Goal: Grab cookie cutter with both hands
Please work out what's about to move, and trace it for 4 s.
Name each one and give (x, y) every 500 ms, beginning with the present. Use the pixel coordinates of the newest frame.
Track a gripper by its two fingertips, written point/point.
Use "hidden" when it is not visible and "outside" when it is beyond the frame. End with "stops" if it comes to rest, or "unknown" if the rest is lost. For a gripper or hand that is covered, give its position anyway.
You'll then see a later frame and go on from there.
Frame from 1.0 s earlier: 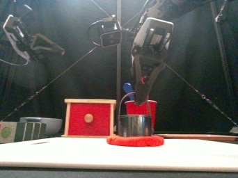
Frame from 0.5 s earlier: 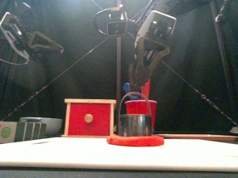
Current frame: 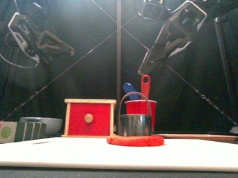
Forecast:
left gripper: (73, 51)/(72, 54) (88, 60)/(87, 65) (102, 69)/(101, 77) (115, 79)/(114, 88) (124, 90)/(121, 98) (128, 96)/(124, 103) (129, 101)/(125, 106) (128, 105)/(125, 109) (128, 108)/(126, 111)
right gripper: (150, 64)/(139, 73) (149, 74)/(140, 82) (148, 83)/(140, 92) (147, 92)/(141, 100) (145, 96)/(141, 103) (146, 97)/(140, 104) (145, 101)/(140, 105) (143, 105)/(139, 107) (142, 109)/(139, 108)

